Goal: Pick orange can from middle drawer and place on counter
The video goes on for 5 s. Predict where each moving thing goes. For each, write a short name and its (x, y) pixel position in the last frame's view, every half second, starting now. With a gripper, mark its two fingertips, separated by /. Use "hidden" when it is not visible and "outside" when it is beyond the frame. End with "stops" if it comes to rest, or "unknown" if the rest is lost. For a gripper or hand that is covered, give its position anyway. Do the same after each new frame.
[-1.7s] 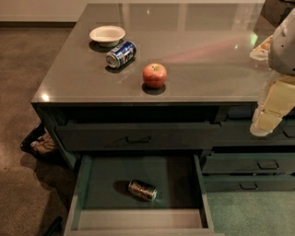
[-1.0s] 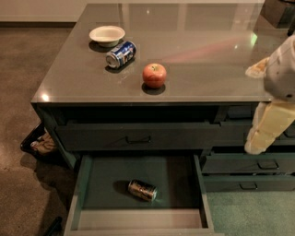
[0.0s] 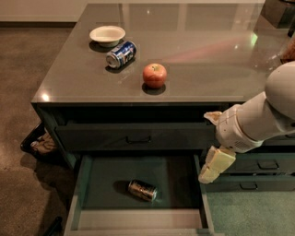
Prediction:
robot gripper: (203, 181)/(205, 115) (202, 183)/(204, 117) (194, 190)/(195, 126) (183, 199)/(183, 138) (171, 208)/(170, 150) (168, 209)/(168, 152) (165, 211)/(167, 153) (159, 218)/(161, 163) (154, 220)/(157, 167) (150, 221)/(156, 170) (146, 219)/(150, 170)

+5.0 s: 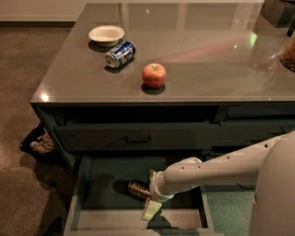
orange can: (142, 190) (142, 190) (142, 190) (142, 191) (142, 193) (142, 195) (142, 197) (142, 196) (140, 191) (136, 187) (133, 183)
robot gripper: (146, 219)/(150, 170) (140, 216)/(144, 170) (136, 215)/(141, 171) (133, 213)/(139, 174) (132, 206)/(136, 181) (132, 203)/(136, 181) (132, 205)/(136, 183) (131, 204)/(135, 182) (130, 201)/(133, 178) (126, 199)/(127, 175) (122, 194)/(122, 171)

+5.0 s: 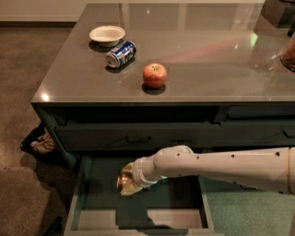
orange can: (133, 183) (132, 164) (134, 152) (135, 144) (137, 136) (139, 117) (147, 95) (160, 78) (181, 71) (201, 64) (209, 68)
robot gripper: (122, 194)/(122, 171) (121, 177)/(120, 151) (121, 166)/(120, 138) (123, 158)/(121, 130) (125, 150)/(123, 121) (126, 133)/(123, 101) (134, 112)/(130, 80) (148, 94)/(145, 62) (168, 86)/(167, 54) (189, 78)/(190, 45) (195, 80)/(200, 50)

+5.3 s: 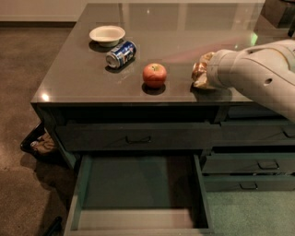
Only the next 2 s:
orange can: (209, 75) (207, 73) (207, 71) (207, 70) (208, 68)
robot gripper: (195, 86)/(202, 58) (191, 84)/(199, 58) (190, 84)/(200, 53) (190, 85)/(203, 47) (189, 86)/(206, 41)

